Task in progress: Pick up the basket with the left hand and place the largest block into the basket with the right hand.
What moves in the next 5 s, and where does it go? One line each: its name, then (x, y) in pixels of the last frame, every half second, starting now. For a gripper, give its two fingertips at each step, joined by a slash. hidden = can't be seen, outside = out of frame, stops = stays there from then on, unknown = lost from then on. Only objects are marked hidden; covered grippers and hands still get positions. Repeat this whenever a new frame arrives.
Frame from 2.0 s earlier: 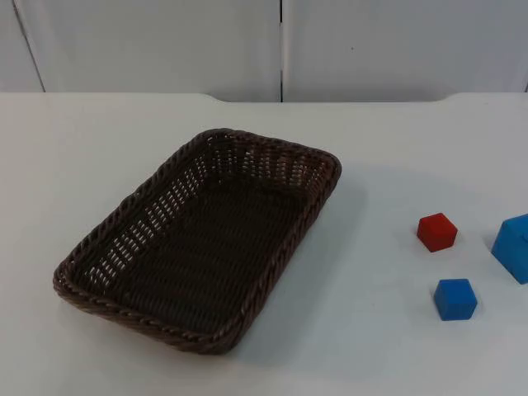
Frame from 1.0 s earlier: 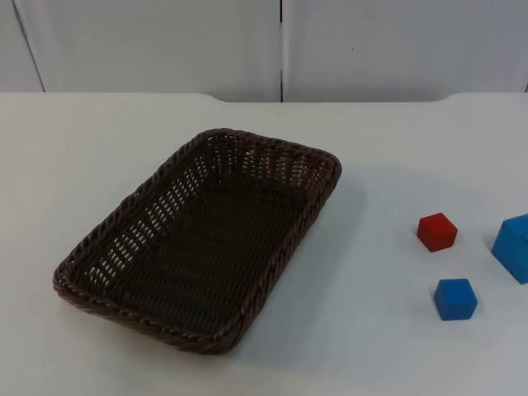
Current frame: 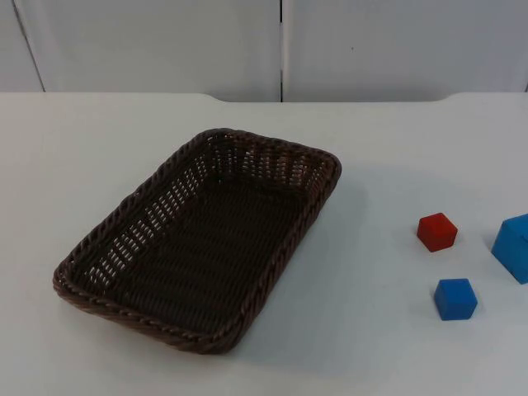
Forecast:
dark brown wicker basket: (200, 239) (200, 239) (200, 239) (200, 239) (200, 239) (200, 239) (200, 239) (200, 239) (199, 241) (193, 181) (184, 131)
robot's left gripper: outside outside (33, 65)/(110, 58) (79, 121)/(146, 123) (109, 148)/(166, 154) (117, 197)/(170, 206) (126, 224)/(176, 234) (134, 233)/(178, 243) (154, 241)/(161, 242) (145, 184)/(153, 184) (131, 128)/(141, 126)

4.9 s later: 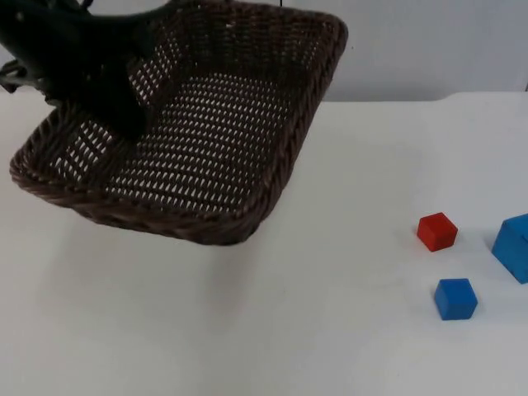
dark brown wicker basket: (186, 122) (174, 165) (161, 207) (153, 231) stops
robot's left gripper: (134, 130)/(143, 129) (118, 140)/(129, 137) (86, 237)/(97, 233) (80, 244)/(91, 241) stops
robot's right gripper: outside outside outside outside outside outside outside outside outside outside (505, 212)/outside

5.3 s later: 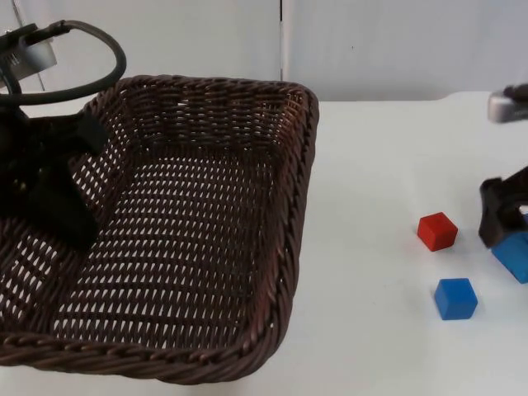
large blue block: (521, 247) (521, 247) (519, 240) hidden hidden hidden (524, 70) (421, 69) (250, 68) (232, 81) (225, 130)
robot's right gripper: (486, 244)/outside (476, 267)/outside (494, 257)/outside outside outside outside outside (391, 68)/(432, 51) (198, 96)/(240, 73) (186, 104)/(227, 81) (183, 155)/(220, 130)

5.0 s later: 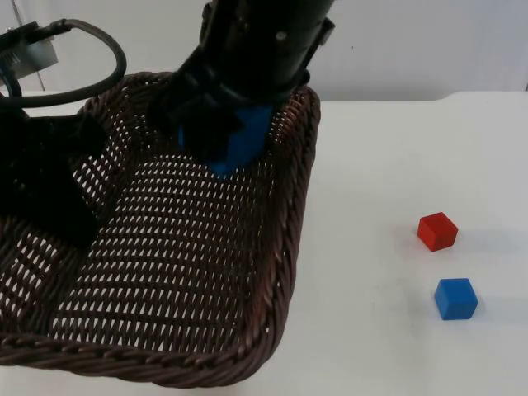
dark brown wicker basket: (153, 228) (152, 230) (152, 230) (151, 231) (151, 231) (176, 224) (201, 218) (219, 221) (233, 230) (246, 238) (249, 239)
large blue block: (225, 130) (222, 158) (222, 156) (223, 155) (224, 154) (234, 158) (245, 163) (258, 171) (273, 182) (288, 193) (288, 194)
robot's left gripper: (80, 239)/(92, 237) (80, 239)/(91, 237) (80, 239)/(91, 237) (80, 238)/(91, 236) (80, 235)/(91, 233) (90, 228)/(101, 226) (137, 245)/(146, 242) (181, 249)/(189, 246) (192, 255)/(202, 252) (177, 223)/(237, 204) (153, 183)/(218, 167)
robot's right gripper: (183, 155)/(220, 130) (166, 167)/(221, 133) (165, 154)/(222, 120) (194, 93)/(256, 60) (281, 102)/(342, 63) (303, 88)/(367, 52) (302, 87)/(366, 53) (299, 79)/(364, 45) (299, 79)/(364, 45) (299, 79)/(364, 45) (291, 58)/(356, 25)

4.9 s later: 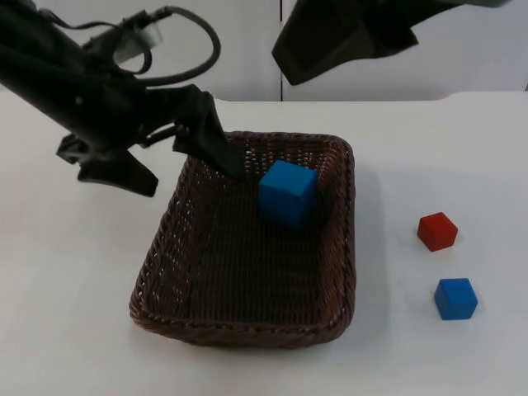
robot's left gripper: (165, 191)/(229, 173) (115, 178)/(187, 165) (59, 116)/(141, 105) outside outside outside outside outside stops
robot's right gripper: (289, 67)/(355, 35) outside outside outside outside outside outside outside outside outside outside

